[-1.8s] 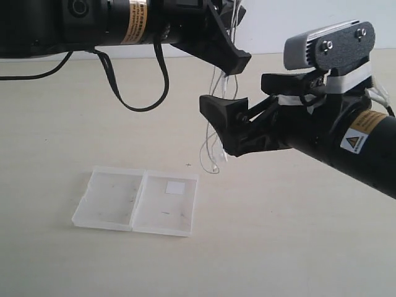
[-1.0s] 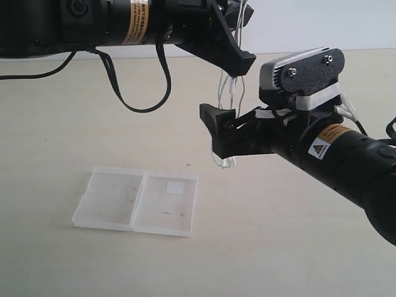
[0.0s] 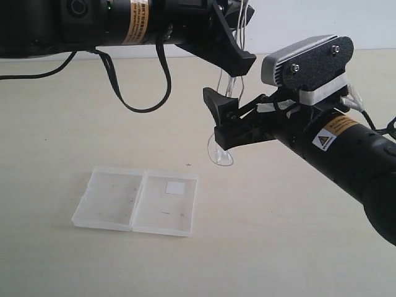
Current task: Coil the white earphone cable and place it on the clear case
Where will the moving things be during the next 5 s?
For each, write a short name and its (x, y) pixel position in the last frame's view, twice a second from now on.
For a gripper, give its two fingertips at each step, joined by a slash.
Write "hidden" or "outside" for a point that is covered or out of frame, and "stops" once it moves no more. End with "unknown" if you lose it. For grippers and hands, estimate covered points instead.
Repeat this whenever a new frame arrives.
white earphone cable: (230, 87) (231, 85) (230, 85) (235, 85) (236, 87) (247, 98) (260, 105) (258, 115) (258, 121) (259, 120) (259, 125)
robot's left gripper: (249, 14)/(250, 15) (249, 14)/(250, 15) (249, 14)/(250, 15) (249, 14)/(250, 15) (248, 14)/(250, 15) (236, 27)/(238, 28) (240, 33)/(241, 34) (227, 61)/(228, 62) (223, 74)/(225, 75) (228, 85)/(234, 91) (215, 73)/(249, 104)
robot's right gripper: (206, 96)/(264, 71) (198, 105)/(253, 79) (200, 104)/(248, 81) (211, 102)/(236, 90) (223, 95)/(225, 94) (233, 105)/(234, 105) (239, 106)/(240, 105) (252, 106)/(253, 105) (252, 102)/(253, 101) (251, 98)/(252, 97) (256, 96)/(257, 95)

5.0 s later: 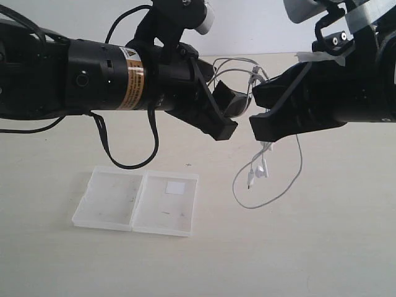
white earphone cable: (259, 125) (279, 117) (281, 127) (272, 151) (267, 146) (262, 141) (258, 134) (262, 136) (265, 139) (266, 139) (266, 145)
robot's left gripper: (215, 73)/(249, 104) (202, 48)/(244, 86) (176, 5)/(220, 53) outside/(182, 49) (137, 18)/(169, 75) outside/(176, 64) (157, 21)/(159, 24) (184, 10)/(197, 65) (222, 50)/(222, 116) (234, 47)/(235, 108) (246, 66)/(243, 123)
robot's right gripper: (256, 96)/(257, 95) (273, 94)/(274, 93) (285, 95)/(286, 94) (269, 122)/(270, 121) (263, 102)/(263, 102) (257, 120)/(258, 119) (252, 107)/(253, 107) (259, 107)/(260, 107) (260, 111)/(261, 110) (261, 114)/(262, 114) (261, 121)/(262, 120)

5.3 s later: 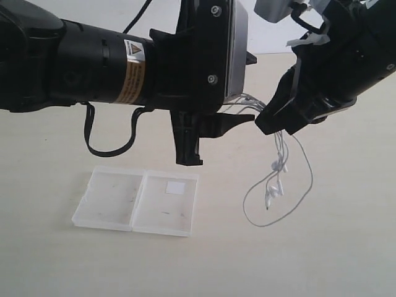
white earphone cable: (266, 150) (264, 147) (261, 139) (248, 120) (224, 97) (183, 107) (164, 146) (162, 118) (161, 118) (160, 131) (151, 159)
robot's left gripper: (254, 61)/(251, 118) (255, 92)/(253, 113) (255, 99)/(255, 105) (247, 82)/(248, 87) (222, 62)/(224, 66) (180, 75)/(183, 77) (149, 119)/(152, 121) (128, 113)/(153, 134) (89, 106)/(114, 125) (70, 87)/(98, 106) outside
robot's right gripper: (260, 127)/(261, 126) (260, 127)/(260, 127) (258, 120)/(258, 119) (251, 88)/(252, 87) (223, 59)/(224, 59) (179, 68)/(180, 68) (157, 112)/(158, 111) (159, 87)/(160, 87) (161, 94)/(162, 93) (168, 105)/(169, 104) (148, 137)/(148, 136)

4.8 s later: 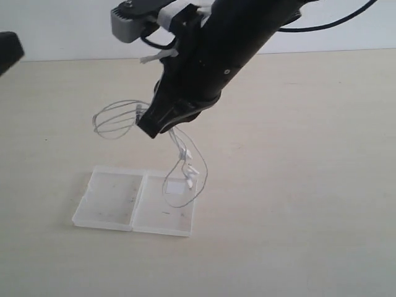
white earphone cable: (158, 147) (151, 177) (154, 192) (147, 194) (146, 194) (145, 196) (146, 195) stops
robot's left gripper: outside/(23, 43) outside outside outside outside outside outside outside outside outside outside
robot's right gripper: (160, 124)/(161, 123) (150, 158)/(151, 158) (147, 161)/(147, 161) (141, 188)/(142, 187) (145, 201)/(149, 191) (139, 200)/(153, 170) (141, 157)/(153, 142) (226, 100)/(226, 100) (368, 100)/(368, 100) (373, 99)/(373, 99) (372, 101)/(372, 100)

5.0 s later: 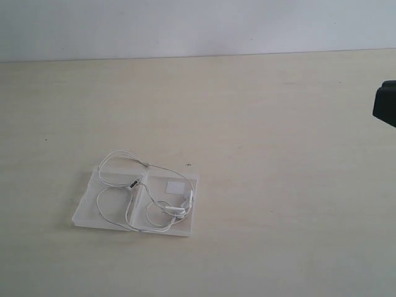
robot's right gripper: (372, 101)/(372, 100) outside outside outside stops

